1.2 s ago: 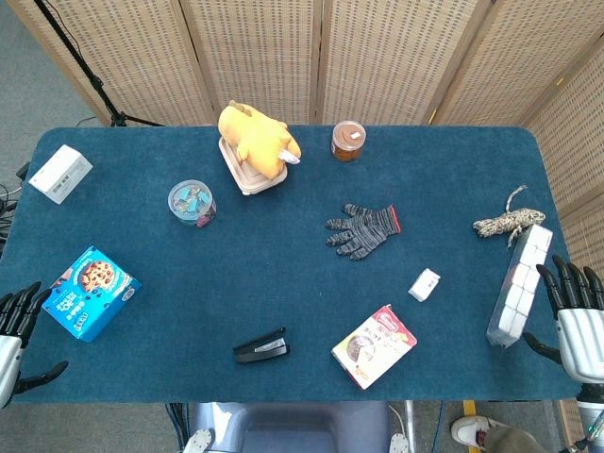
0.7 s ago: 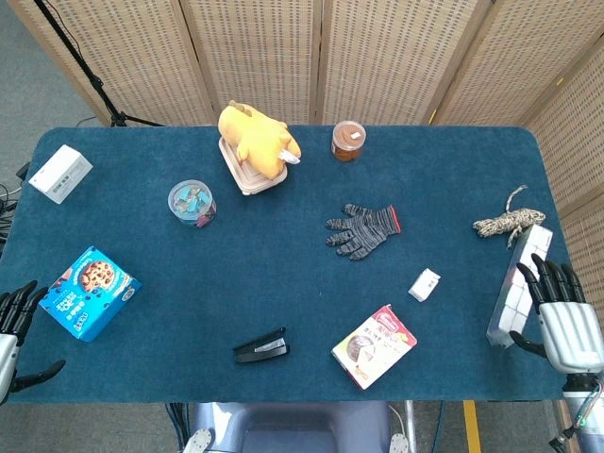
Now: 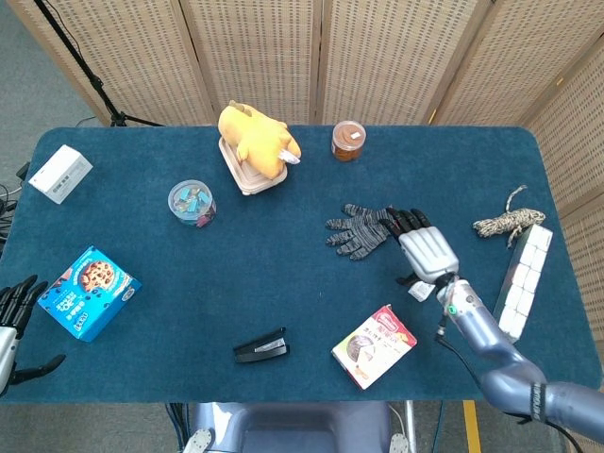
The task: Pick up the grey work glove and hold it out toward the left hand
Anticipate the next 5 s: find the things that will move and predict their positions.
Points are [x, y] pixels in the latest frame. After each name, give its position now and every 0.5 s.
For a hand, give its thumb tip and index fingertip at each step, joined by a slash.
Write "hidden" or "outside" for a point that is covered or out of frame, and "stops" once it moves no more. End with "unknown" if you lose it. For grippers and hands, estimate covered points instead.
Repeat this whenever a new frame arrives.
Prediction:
grey work glove with red cuff: [363, 230] [363, 230] [363, 230] [363, 230] [364, 229] [343, 236] [320, 237] [336, 245] [353, 245] stops
left robot hand: [64, 356]/[47, 282] [61, 349]/[41, 276] [61, 344]/[41, 272] [60, 344]/[41, 272] [62, 344]/[42, 272] [63, 346]/[44, 273] [65, 346]/[46, 274] [66, 348]/[49, 276] [68, 350]/[51, 277] stops
right robot hand: [397, 279]/[380, 221] [367, 265]/[352, 213] [355, 261]/[344, 213] [350, 259]/[342, 213] [347, 250]/[340, 225] [333, 250]/[326, 230] [320, 247]/[317, 227] [340, 249]/[339, 233] [374, 244]/[369, 206] [390, 259]/[375, 202] [365, 275]/[338, 220]

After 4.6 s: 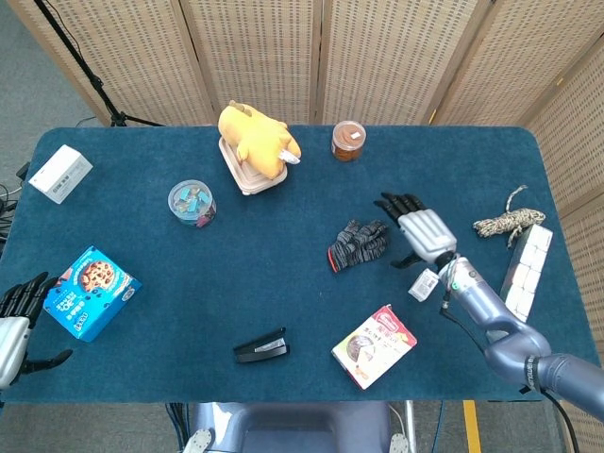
grey work glove with red cuff: [358, 245] [358, 245] [358, 245] [356, 247] [353, 250] [335, 259] [302, 269] [274, 286] [275, 281] [278, 277] [280, 278]
left robot hand: [72, 351]/[58, 278] [69, 349]/[54, 277] [70, 350]/[57, 277] [75, 351]/[63, 278] [77, 349]/[66, 276] [104, 336]/[118, 269] [145, 328]/[176, 264] [181, 328]/[224, 274] [187, 334]/[232, 281] [191, 333]/[234, 280] [204, 334]/[246, 283]
right robot hand: [393, 263]/[375, 203] [359, 277]/[328, 224] [361, 274]/[335, 223] [361, 261]/[350, 236] [358, 259]/[349, 240] [342, 265]/[333, 247] [308, 275]/[300, 257] [277, 293]/[270, 272] [278, 289]/[274, 267] [283, 285]/[278, 262] [284, 287]/[278, 264]

